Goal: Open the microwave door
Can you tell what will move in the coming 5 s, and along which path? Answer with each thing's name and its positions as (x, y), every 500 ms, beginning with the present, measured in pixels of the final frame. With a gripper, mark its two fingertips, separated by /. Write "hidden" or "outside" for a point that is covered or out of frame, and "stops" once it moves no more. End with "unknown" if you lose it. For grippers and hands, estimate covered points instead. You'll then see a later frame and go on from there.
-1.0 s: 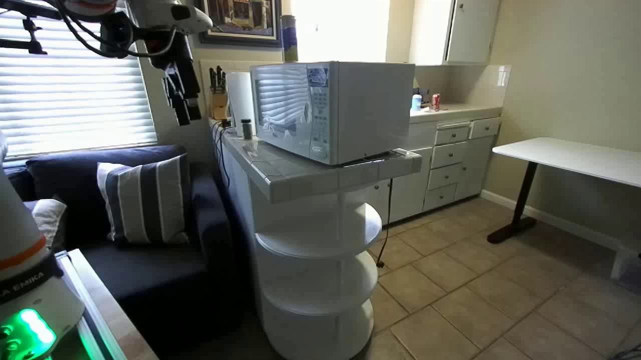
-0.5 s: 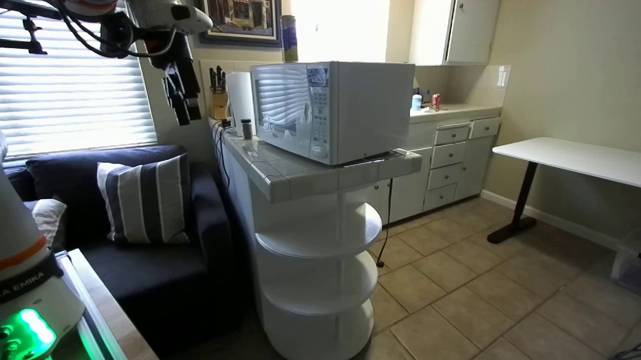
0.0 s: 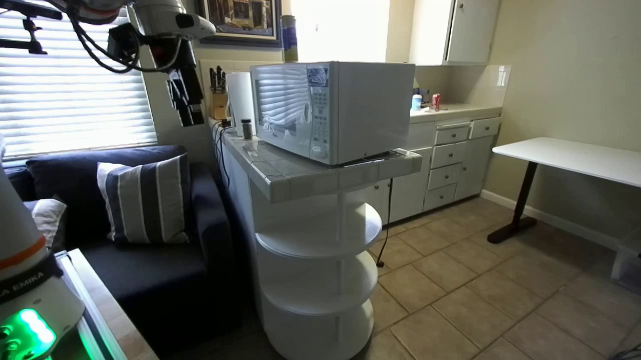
gripper: (201, 124)/(190, 127) (239, 146)/(231, 142) (274, 151)/(273, 150) (301, 153)/(301, 153) (310, 158)/(310, 158) (313, 156)/(313, 156) (315, 155)/(315, 155) (317, 155)/(317, 155) (318, 154)/(318, 154) (311, 168)/(310, 168) (283, 163)/(283, 163)

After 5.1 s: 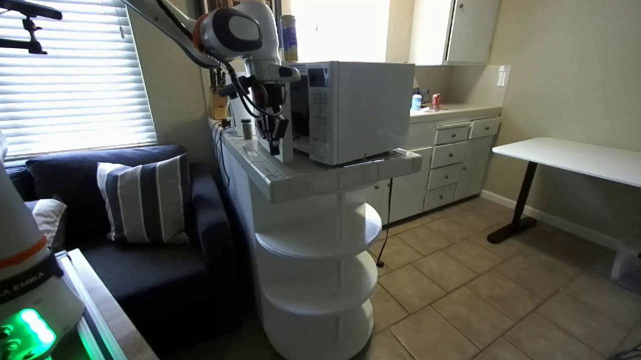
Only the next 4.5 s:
white microwave door: (269, 106) (269, 106) (268, 106) (268, 106) (268, 106) (267, 106) (262, 107) (246, 108) (227, 108) (211, 107)
gripper: (277, 156)/(277, 156) (275, 133)/(275, 133) (283, 125)/(282, 125) (287, 117)/(287, 117) (295, 109)/(295, 109) (292, 113)/(292, 113) (282, 115)/(282, 115) (243, 116)/(243, 116) (221, 107)/(221, 106) (210, 84)/(208, 81)

